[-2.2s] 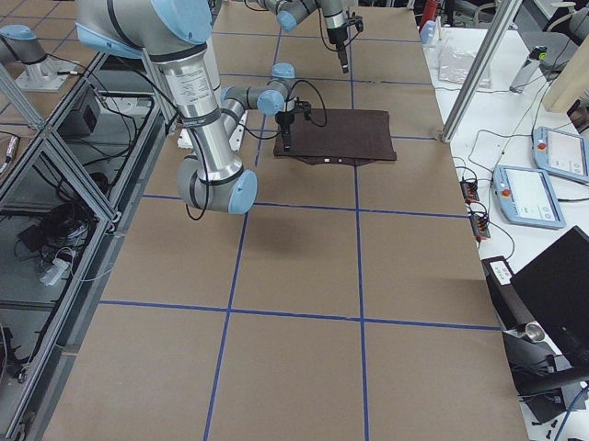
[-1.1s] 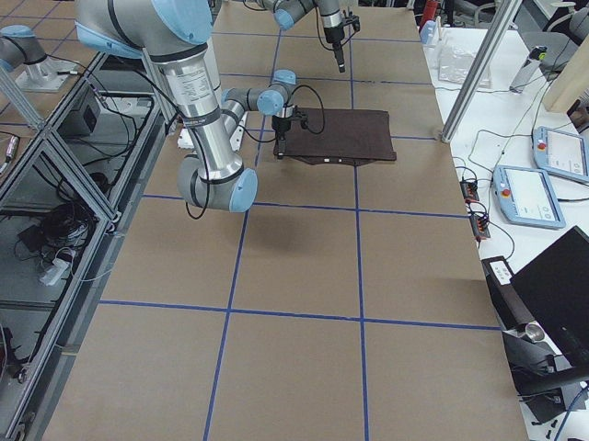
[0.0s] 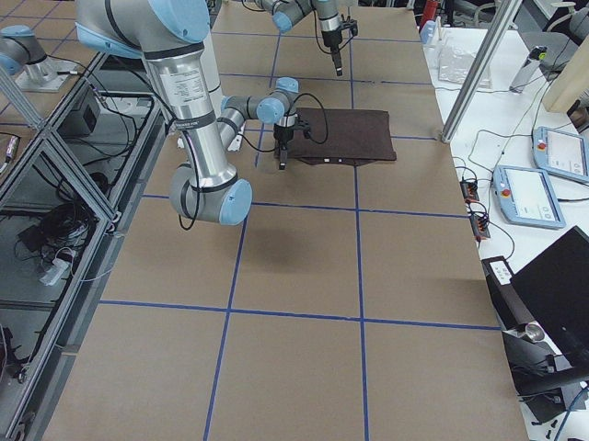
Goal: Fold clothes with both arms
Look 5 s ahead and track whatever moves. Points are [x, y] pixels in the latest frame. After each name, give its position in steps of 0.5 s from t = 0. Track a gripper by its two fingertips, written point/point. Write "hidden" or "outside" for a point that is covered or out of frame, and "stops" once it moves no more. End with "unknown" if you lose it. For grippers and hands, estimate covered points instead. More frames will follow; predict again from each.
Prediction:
robot's left gripper: [337, 67]/[339, 76] [336, 68]/[338, 77] [322, 76]/[325, 85] [290, 96]/[296, 104] [278, 104]/[285, 112] [279, 107]/[284, 112] [282, 110]/[282, 110] [281, 105]/[282, 106] stops
robot's right gripper: [280, 157]/[281, 169] [280, 160]/[281, 172] [297, 127]/[300, 143] [305, 115]/[307, 132] [307, 113]/[309, 130] [307, 112]/[309, 130] [307, 112]/[309, 129] [299, 115]/[295, 132] [285, 130]/[274, 144] [283, 141]/[271, 154] [283, 146]/[271, 159]

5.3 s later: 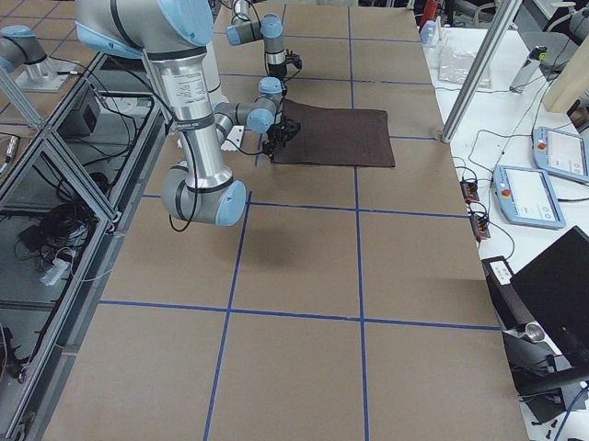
dark brown garment: [332, 136] [332, 136] [330, 135] [328, 134] [317, 131] [318, 130] [327, 130] [340, 136] stops
robot's left gripper: [282, 103]/[282, 103] [282, 102]/[282, 103] [282, 102]/[282, 102] [281, 99]/[281, 99] [265, 89]/[265, 89] [264, 87]/[265, 87] [301, 83]/[301, 83] [342, 94]/[343, 94] [360, 87]/[365, 92] [364, 69]/[369, 76] [370, 20]/[368, 31]
robot's right gripper: [283, 147]/[271, 159] [280, 150]/[274, 157] [280, 150]/[279, 150] [279, 140]/[279, 141] [266, 130]/[265, 130] [272, 129]/[272, 130] [308, 129]/[308, 129] [349, 144]/[348, 145] [376, 141]/[369, 152] [395, 144]/[389, 161] [405, 195]/[408, 218]

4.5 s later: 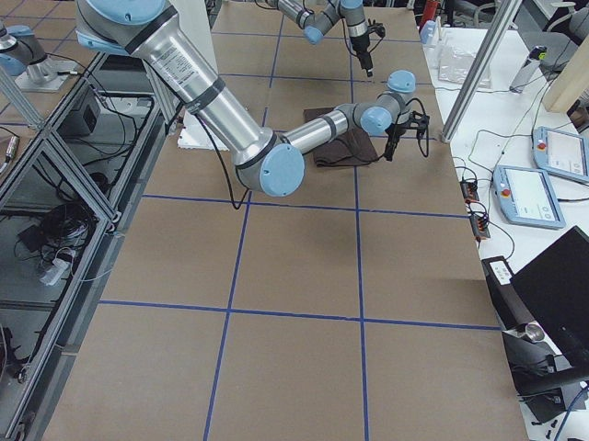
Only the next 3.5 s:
robot's left gripper: [364, 69]/[369, 77] [370, 21]/[368, 31] outside outside outside outside stops
robot's right gripper: [395, 143]/[389, 161] [405, 194]/[408, 216] [382, 252]/[388, 282] [348, 264]/[352, 296] [322, 260]/[322, 292] [315, 265]/[315, 297] [313, 268]/[312, 300] [304, 270]/[302, 302]

